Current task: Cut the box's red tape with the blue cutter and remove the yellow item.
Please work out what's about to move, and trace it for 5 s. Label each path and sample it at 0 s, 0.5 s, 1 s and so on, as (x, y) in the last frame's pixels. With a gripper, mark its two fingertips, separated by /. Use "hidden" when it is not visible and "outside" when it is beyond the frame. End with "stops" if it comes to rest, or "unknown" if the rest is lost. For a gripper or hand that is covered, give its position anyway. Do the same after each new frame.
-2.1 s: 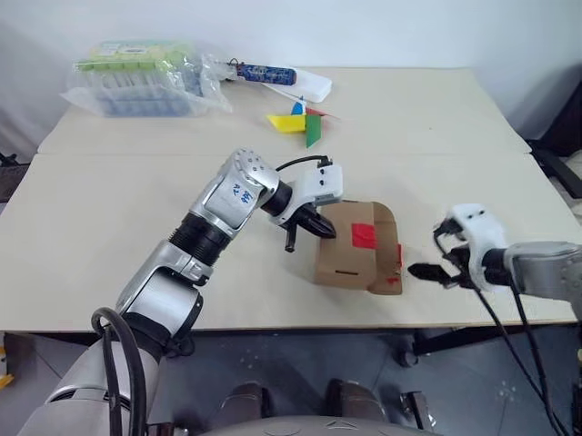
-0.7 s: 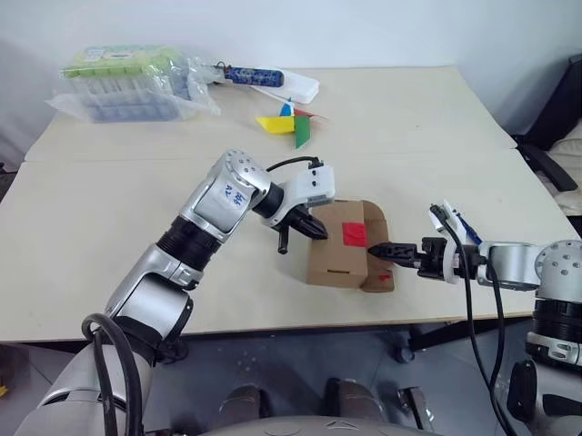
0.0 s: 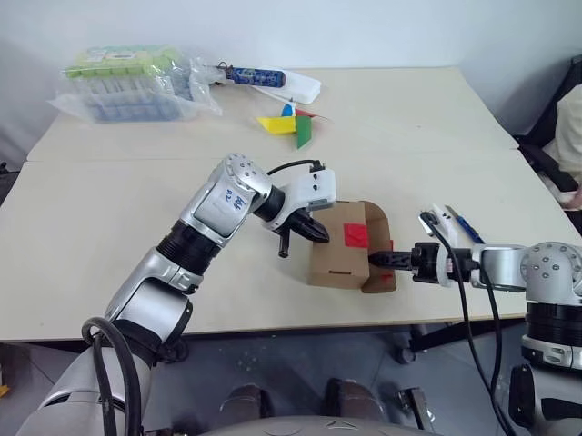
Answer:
brown cardboard box with red tape: (352, 245) (355, 245) (356, 241) (355, 233) (353, 224) (346, 225) (337, 236) (337, 234) (342, 223) stops
left gripper: (327, 243)/(329, 239) (331, 243)/(334, 239) (330, 242)/(333, 238) (322, 241)/(325, 238) (314, 239)/(317, 237) (302, 228)/(305, 225) (282, 194)/(285, 192) (309, 207)/(312, 204) (316, 216)/(318, 213) (326, 218)/(328, 215) (316, 227)/(319, 223)
right gripper: (368, 259)/(372, 261) (374, 259)/(377, 261) (376, 252)/(379, 254) (372, 238)/(375, 239) (367, 223)/(371, 225) (360, 221)/(364, 223) (363, 234)/(366, 235) (365, 231)/(368, 232) (364, 219)/(367, 219) (363, 217)/(366, 218) (368, 219)/(372, 219)

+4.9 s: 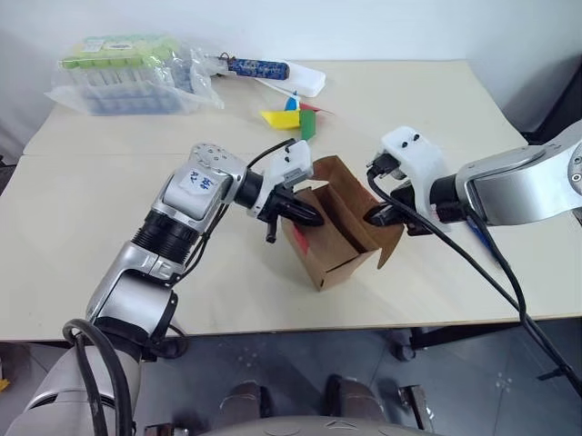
brown cardboard box with red tape: (341, 224) (344, 230) (346, 243) (345, 246) (352, 242) (356, 242) stops
yellow and white plush toy: hidden (313, 249) (311, 257) (318, 258) (310, 257) stops
left gripper: (322, 224)/(325, 221) (293, 237)/(296, 233) (281, 250)/(284, 247) (280, 245)/(283, 243) (278, 246)/(281, 243) (277, 240)/(280, 237) (276, 219)/(278, 216) (286, 212)/(288, 201) (307, 250)/(316, 213) (311, 264)/(321, 236) (311, 260)/(319, 248)
right gripper: (363, 217)/(366, 218) (388, 226)/(392, 225) (387, 247)/(390, 246) (385, 253)/(388, 253) (379, 253)/(411, 239) (409, 251)/(437, 232) (450, 286)/(465, 246) (486, 315)/(488, 259) (492, 292)/(496, 232) (487, 302)/(491, 240) (484, 296)/(488, 235)

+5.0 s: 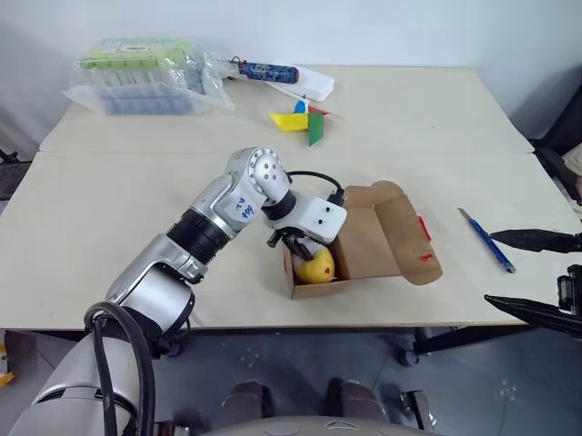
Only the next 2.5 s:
yellow and white plush toy: (313, 261) (316, 247) (306, 172) (205, 155) (174, 207) (176, 205)
left gripper: (311, 260)/(319, 248) (316, 238)/(320, 233) (300, 165)/(303, 161) (196, 157)/(198, 152) (167, 211)/(161, 205) (159, 206)/(118, 188)
right gripper: (484, 296)/(488, 235) (505, 272)/(510, 213) (516, 226)/(522, 167) (479, 199)/(475, 151) (451, 184)/(445, 142) (454, 188)/(449, 146)

